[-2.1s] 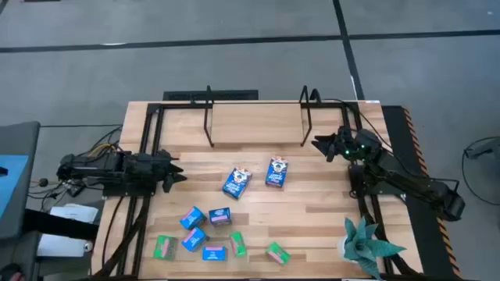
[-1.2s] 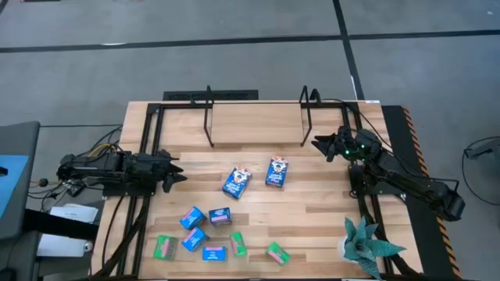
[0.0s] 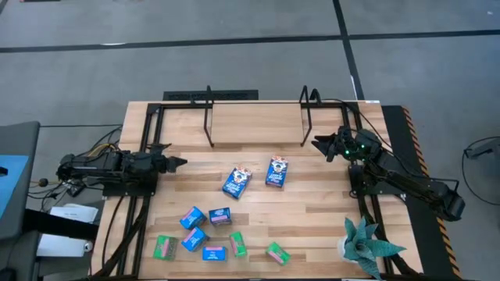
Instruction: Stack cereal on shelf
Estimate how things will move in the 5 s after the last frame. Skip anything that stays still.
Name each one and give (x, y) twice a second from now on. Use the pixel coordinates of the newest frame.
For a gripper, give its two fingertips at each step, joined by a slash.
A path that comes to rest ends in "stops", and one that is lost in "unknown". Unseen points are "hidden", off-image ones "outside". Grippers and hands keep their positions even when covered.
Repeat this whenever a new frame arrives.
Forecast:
robot's left gripper: (183, 161)/(188, 162) (181, 157)/(186, 157) (185, 159)/(189, 159) (190, 151)/(185, 154) (200, 145)/(200, 149) (217, 145)/(217, 145) (219, 149)/(219, 149) (216, 145)/(217, 149) (200, 149)/(197, 164) (185, 153)/(180, 170) (186, 152)/(181, 169)
robot's right gripper: (311, 142)/(314, 138) (311, 141)/(314, 139) (310, 145)/(312, 144) (312, 157)/(309, 155) (305, 157)/(306, 155) (293, 167)/(293, 167) (280, 197)/(280, 196) (302, 211)/(302, 202) (283, 241)/(289, 224) (274, 256)/(283, 240) (272, 254)/(280, 238)

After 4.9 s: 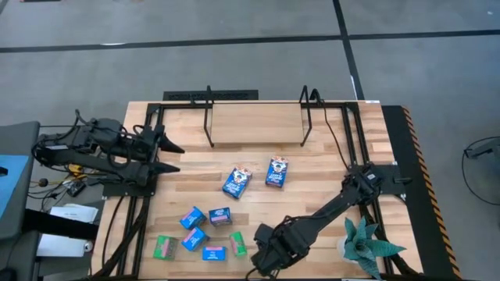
green cereal box: hidden hidden hidden hidden hidden hidden (266, 192) (256, 157) (245, 126) hidden hidden
robot's left gripper: (186, 152)/(181, 169) (186, 151)/(182, 168) (186, 149)/(182, 166) (186, 148)/(183, 165) (186, 148)/(183, 164) (185, 148)/(183, 164) (185, 148)/(183, 164) (185, 144)/(184, 160) (184, 138)/(186, 153) (183, 132)/(186, 146) (181, 128)/(186, 142)
robot's right gripper: (273, 257)/(281, 241) (270, 253)/(279, 238) (273, 256)/(282, 240) (274, 253)/(282, 238) (272, 253)/(280, 240) (274, 251)/(278, 242) (263, 206)/(265, 197) (253, 163)/(254, 154) (234, 135)/(235, 126) (232, 120)/(232, 111) (237, 122)/(237, 114)

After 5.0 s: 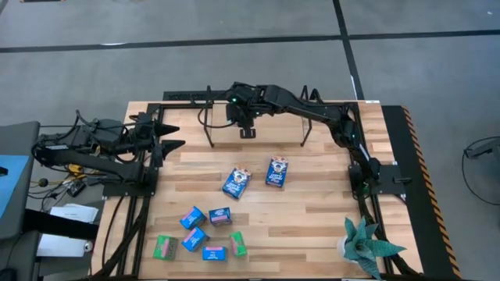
robot's left gripper: (181, 128)/(186, 142) (180, 125)/(186, 138) (179, 124)/(185, 137) (179, 124)/(185, 137) (179, 124)/(185, 137) (179, 124)/(185, 137) (179, 125)/(185, 138) (179, 125)/(185, 138) (182, 133)/(186, 147) (183, 139)/(185, 155) (181, 141)/(183, 157)
robot's right gripper: (237, 122)/(237, 114) (237, 129)/(236, 121) (239, 132)/(238, 124) (241, 133)/(240, 123) (241, 132)/(239, 121) (238, 130)/(237, 118) (239, 131)/(238, 117) (239, 128)/(239, 111) (251, 184)/(252, 165) (240, 225)/(249, 209) (239, 238)/(251, 224)

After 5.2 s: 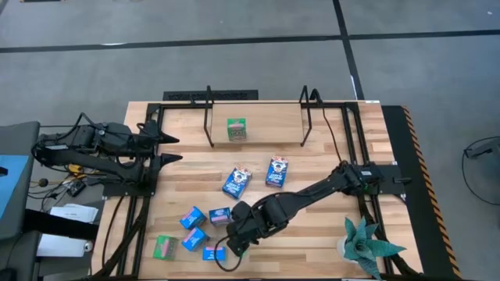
robot's left gripper: (181, 141)/(183, 157) (181, 141)/(183, 156) (181, 141)/(183, 157) (181, 141)/(183, 157) (181, 142)/(183, 158) (195, 173)/(186, 191) (230, 216)/(216, 231) (249, 233)/(233, 245) (248, 233)/(233, 245) stops
robot's right gripper: (238, 242)/(251, 229) (234, 245)/(247, 232) (232, 248)/(245, 235) (233, 248)/(245, 235) (230, 245)/(242, 232) (247, 230)/(258, 214) (280, 242)/(290, 223) (287, 253)/(297, 233) (287, 251)/(297, 231) stops

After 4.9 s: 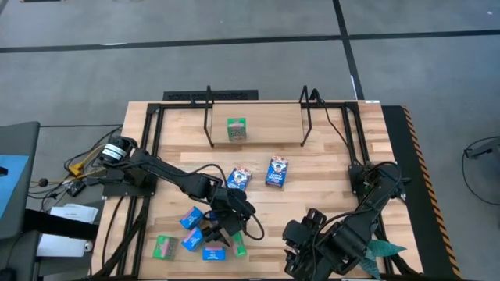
green cereal box: (238, 244) (239, 244) (239, 244) (240, 243) (247, 233) (259, 216) (273, 203) stops
robot's left gripper: (246, 236)/(231, 246) (246, 238)/(231, 249) (245, 236)/(232, 245) (244, 237)/(234, 244) (249, 224)/(241, 233) (257, 206)/(251, 216) (260, 177)/(256, 189) (268, 187)/(261, 205) (269, 187)/(264, 207) (270, 190)/(265, 208) (264, 196)/(261, 208)
robot's right gripper: (285, 249)/(295, 229) (285, 248)/(294, 228) (284, 247)/(293, 227) (283, 245)/(292, 225) (279, 239)/(290, 221) (279, 232)/(290, 214) (282, 220)/(293, 201) (290, 234)/(301, 215) stops

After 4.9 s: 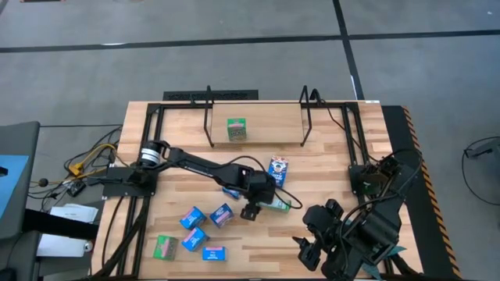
green cereal box: (273, 203) (273, 203) (273, 192) (260, 162) (238, 167) (240, 170) (238, 169) (238, 169) (237, 169) (237, 170) (237, 160)
robot's left gripper: (265, 196)/(262, 209) (265, 197)/(262, 207) (267, 191)/(265, 200) (247, 160)/(247, 169) (230, 169)/(229, 178) (231, 172)/(230, 182) (231, 171)/(230, 181) (231, 171)/(230, 181) (231, 170)/(231, 180) (230, 165)/(230, 182) (215, 149)/(219, 168)
robot's right gripper: (293, 237)/(304, 218) (293, 237)/(304, 218) (292, 236)/(303, 217) (288, 226)/(299, 205) (269, 189)/(275, 165) (253, 176)/(257, 153) (247, 175)/(250, 152) (245, 174)/(246, 155) (246, 171)/(246, 159) (245, 171)/(245, 159) (245, 164)/(246, 155)

